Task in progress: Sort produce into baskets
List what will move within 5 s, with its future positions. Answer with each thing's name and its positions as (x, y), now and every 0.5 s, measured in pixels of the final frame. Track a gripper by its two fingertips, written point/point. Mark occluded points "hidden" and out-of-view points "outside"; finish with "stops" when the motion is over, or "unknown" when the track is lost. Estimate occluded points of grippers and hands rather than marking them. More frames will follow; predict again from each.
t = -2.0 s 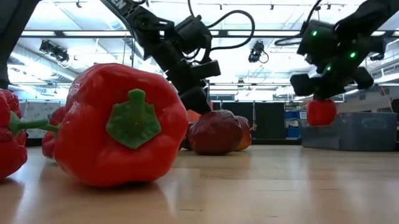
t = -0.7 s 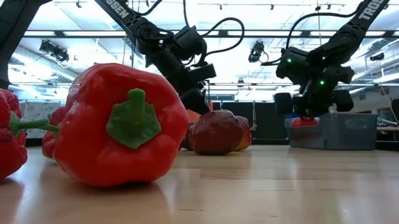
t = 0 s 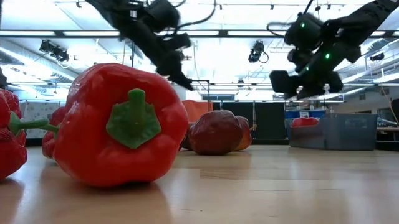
robot's left gripper: (192, 91)/(192, 91) (144, 89)/(144, 88) (99, 85)/(75, 80) (69, 107)/(17, 113) (92, 111)/(66, 124) (94, 83)/(78, 91) (75, 87)/(56, 86) (84, 84)/(64, 79) (108, 23)/(82, 11) (94, 24)/(70, 6) (101, 25)/(80, 8)
robot's right gripper: (284, 98)/(295, 98) (236, 73)/(242, 78) (233, 80)/(238, 85) (236, 67)/(238, 73) (238, 78)/(242, 83) (239, 87)/(243, 92) (235, 60)/(233, 74) (234, 35)/(228, 51) (222, 64)/(208, 58) (192, 105)/(163, 67) (167, 103)/(143, 64)

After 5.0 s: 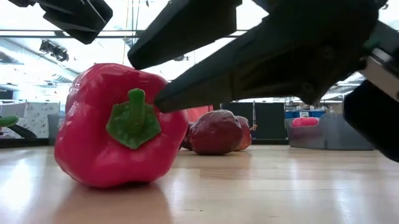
large red bell pepper: (121, 125) (118, 125) (105, 127) (77, 128) (66, 128) (68, 128) (70, 128) (79, 128) stops
robot's left gripper: (101, 25)/(80, 8) (101, 26)/(79, 10) (101, 26)/(80, 9) (102, 22)/(81, 4) (112, 10)/outside (79, 56)/outside (74, 98)/(94, 60) (166, 72)/(190, 29) (141, 33)/outside outside (70, 65)/(92, 13)
robot's right gripper: (167, 103)/(143, 64) (154, 118)/(128, 82) (135, 122)/(118, 98) (124, 122)/(123, 120) (173, 104)/(170, 95) (188, 150)/(187, 140) (213, 164)/(211, 154) (238, 136)/(233, 133) (229, 127)/(223, 123) (234, 128)/(223, 121) (231, 129)/(222, 121)

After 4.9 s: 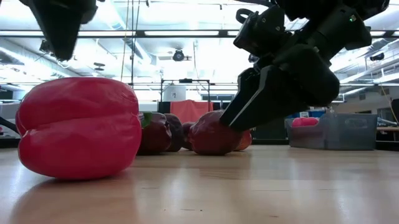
large red bell pepper: (79, 128) (80, 128) (89, 128) (132, 114) (199, 77) (256, 33) (277, 15) (283, 9) (285, 7) (290, 9) (296, 12)
robot's left gripper: (64, 58)/outside (90, 102)/(113, 66) (87, 130)/(104, 115) (127, 150)/(152, 150) (219, 82)/(252, 76) (255, 44)/(291, 37) (275, 26)/(314, 14) (280, 18)/(319, 3) (279, 17)/(320, 2) (294, 15)/outside (290, 10)/outside
robot's right gripper: (232, 129)/(222, 121) (229, 129)/(221, 122) (228, 128)/(221, 121) (241, 91)/(236, 99) (288, 14)/(275, 37) outside/(291, 4) outside outside outside outside outside

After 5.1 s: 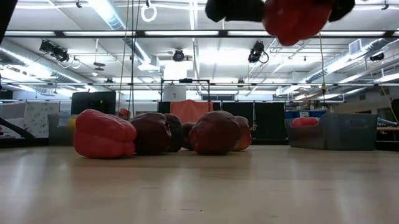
large red bell pepper: (297, 13) (313, 73) (324, 105) (327, 120) (329, 130) stops
robot's left gripper: (278, 17)/outside (245, 74)/(276, 72) (274, 56)/(299, 44) (231, 24)/(245, 10) (177, 41)/(193, 33) (161, 44)/(174, 36) (128, 41)/(125, 20) (49, 5)/outside outside outside outside
robot's right gripper: outside (312, 61)/(313, 61) (322, 87)/(323, 87) (328, 115)/(329, 115) (320, 119)/(325, 118) (300, 89)/(310, 89) (262, 61)/(269, 65) (227, 44)/(229, 54) (115, 39)/(123, 59) outside/(22, 89) outside/(4, 131)

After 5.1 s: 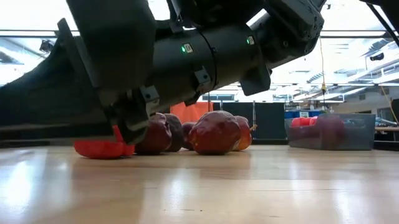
long-stemmed red bell pepper: hidden hidden hidden (201, 76) (274, 65) (325, 70) (328, 92) (331, 113) (326, 125) (329, 128) (333, 129)
robot's left gripper: outside outside outside outside (84, 25)/outside (176, 21)/(174, 1) (193, 48)/(194, 37) (191, 56)/(192, 45) (188, 61)/(188, 52) (185, 68)/(185, 61) (186, 69)/(185, 61)
robot's right gripper: outside/(3, 129) outside outside (160, 74)/(160, 75) (324, 42)/(323, 42) (339, 52)/(339, 52) (335, 76)/(335, 76) (331, 98)/(331, 97) (323, 110)/(323, 110) (333, 118)/(335, 117) (332, 114)/(336, 110)

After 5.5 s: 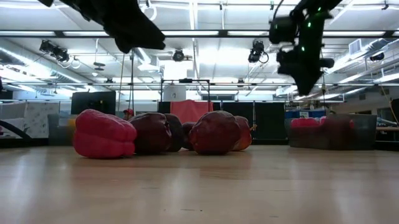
red bell pepper: (105, 134) (105, 134) (125, 133) (150, 132) (173, 132) (190, 135) (206, 138) (218, 138) stops
dark red apple: (149, 133) (149, 133) hidden hidden hidden hidden (171, 134) (166, 134) stops
robot's left gripper: (165, 48)/(165, 40) (150, 32)/(152, 21) (122, 63)/(122, 52) (93, 111)/(94, 108) (146, 110)/(141, 99) (138, 134)/(138, 129) (178, 152)/(177, 159) (200, 126)/(196, 122) (193, 147)/(185, 149) (174, 157)/(165, 166) (196, 147)/(193, 156)
robot's right gripper: (302, 97)/(307, 95) (256, 82)/(260, 84) (199, 71)/(201, 75) (194, 76)/(197, 81) (192, 67)/(195, 73) (229, 91)/(231, 95) (247, 119)/(242, 126) (261, 125)/(262, 122) (284, 118)/(286, 119) (250, 125)/(254, 129) (248, 138)/(252, 140)

